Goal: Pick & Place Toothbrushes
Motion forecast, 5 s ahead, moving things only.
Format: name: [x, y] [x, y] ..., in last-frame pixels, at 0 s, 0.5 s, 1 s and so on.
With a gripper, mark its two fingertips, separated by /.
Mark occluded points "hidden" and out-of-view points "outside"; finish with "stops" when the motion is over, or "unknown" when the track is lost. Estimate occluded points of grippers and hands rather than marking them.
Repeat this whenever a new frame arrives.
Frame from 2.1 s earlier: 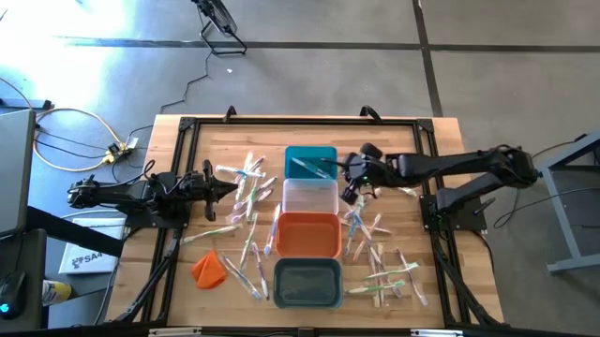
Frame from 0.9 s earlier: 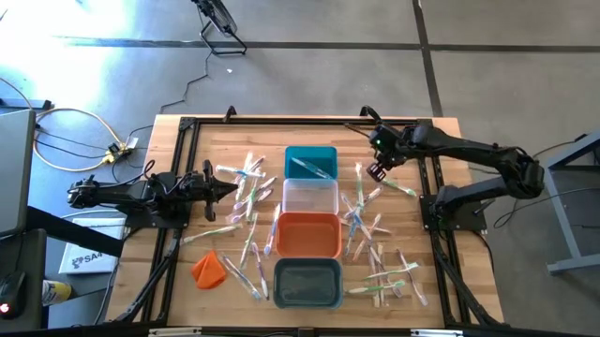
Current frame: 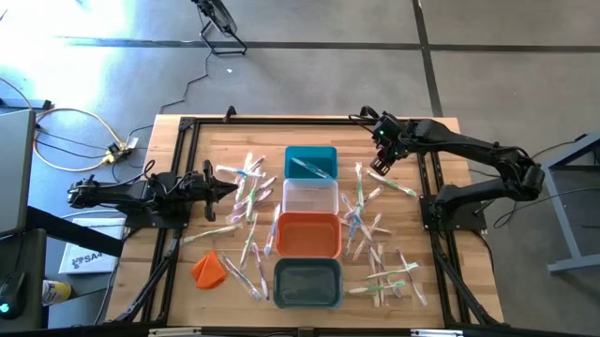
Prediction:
robot's right gripper: [382, 156]/[386, 151] [379, 157]/[383, 153] [378, 156]/[382, 152] [374, 161]/[378, 157] [378, 175]/[382, 171] [378, 177]/[382, 173] [380, 180]/[384, 176] stops

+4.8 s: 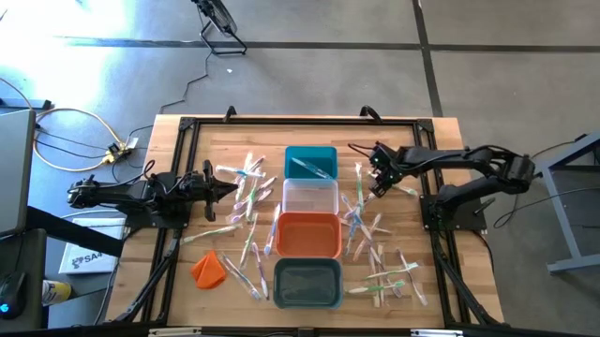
wrapped green toothbrush: [393, 183] [391, 182] [390, 181] [386, 171] [378, 147] [373, 130] [354, 148] [336, 167] [320, 178] [311, 187] [311, 193]
robot's right gripper: [381, 183]/[385, 179] [381, 178]/[382, 177] [380, 178]/[381, 177] [378, 165]/[378, 165] [371, 140]/[372, 140] [366, 123]/[367, 122] [344, 139]/[345, 139] [320, 174]/[320, 173] [303, 183]/[303, 182] [300, 188]/[300, 187] [302, 193]/[302, 191]

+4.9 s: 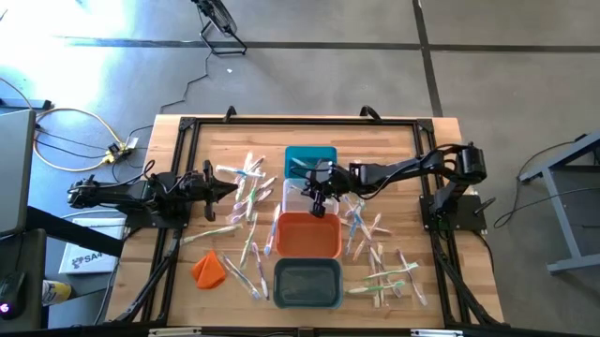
robot's right gripper: [302, 192]/[302, 192] [301, 195]/[303, 188] [308, 187]/[309, 180] [346, 184]/[347, 178] [374, 191]/[377, 185] [375, 191]/[377, 185] [376, 203]/[379, 198] [372, 213]/[375, 208] [372, 216]/[375, 211] stops

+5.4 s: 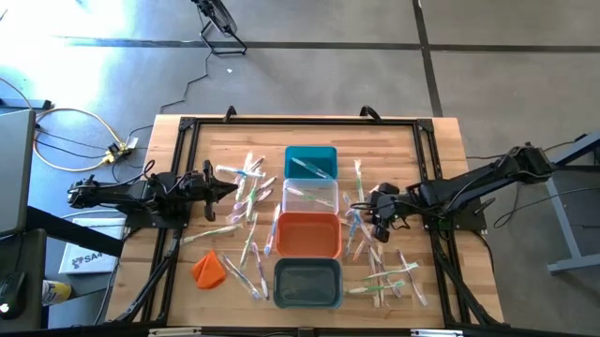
wrapped pink toothbrush: [367, 237] [367, 237] [367, 237] [367, 237] [367, 237] [365, 237] [364, 233] [364, 227] [363, 219] [358, 211] [347, 212]
wrapped purple toothbrush: [364, 200] [364, 200] [364, 200] [364, 200] [364, 200] [364, 200] [369, 198] [377, 195] [383, 192] stops
wrapped blue toothbrush: [357, 216] [357, 216] [357, 216] [357, 216] [357, 216] [357, 216] [360, 213] [364, 206] [366, 199] [351, 193] [350, 193]
wrapped blue toothbrush: [352, 231] [352, 231] [352, 231] [352, 231] [352, 231] [352, 230] [354, 226] [358, 219] [361, 214] stops
robot's right gripper: [363, 221]/[365, 215] [355, 219]/[355, 212] [369, 220]/[369, 213] [373, 226]/[373, 214] [376, 227]/[376, 216] [374, 230]/[375, 219] [376, 232]/[377, 229] [377, 232]/[377, 232] [381, 218]/[381, 218] [373, 207]/[373, 207] [363, 207]/[363, 207]

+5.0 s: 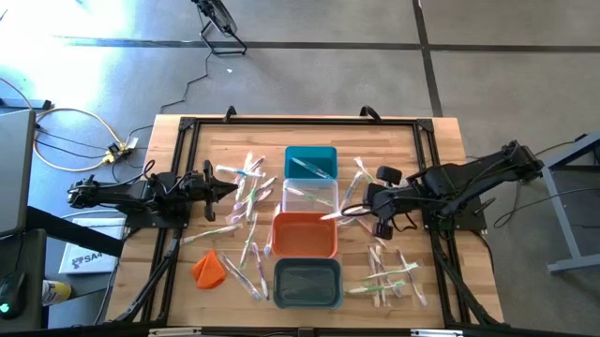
wrapped pink toothbrush: [347, 212] [325, 224] [310, 230] [306, 228] [306, 224] [304, 236] stops
robot's right gripper: [363, 207]/[363, 207] [338, 219]/[338, 219] [322, 223]/[322, 223] [318, 222]/[318, 222] [319, 219]/[319, 219] [318, 218]/[318, 211] [328, 216]/[328, 213] [340, 212]/[340, 212] [343, 211]/[343, 211] [345, 201]/[345, 201] [346, 197]/[346, 196]

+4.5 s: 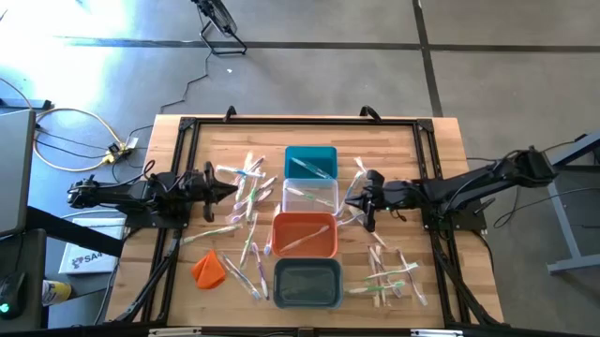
robot's left gripper: [238, 189]/[238, 189] [242, 195]/[242, 195] [249, 203]/[249, 203] [259, 207]/[259, 207] [262, 207]/[262, 207] [262, 207]/[262, 207] [263, 199]/[263, 199] [251, 168]/[251, 168] [251, 172]/[251, 172] [245, 178]/[245, 178] [249, 182]/[249, 182]
robot's right gripper: [345, 201]/[345, 201] [346, 197]/[346, 196] [346, 196]/[346, 196] [346, 194]/[346, 194] [346, 194]/[346, 194] [345, 201]/[345, 200] [345, 194]/[346, 194] [351, 166]/[351, 166] [356, 158]/[356, 158] [356, 160]/[357, 160] [352, 167]/[353, 167]

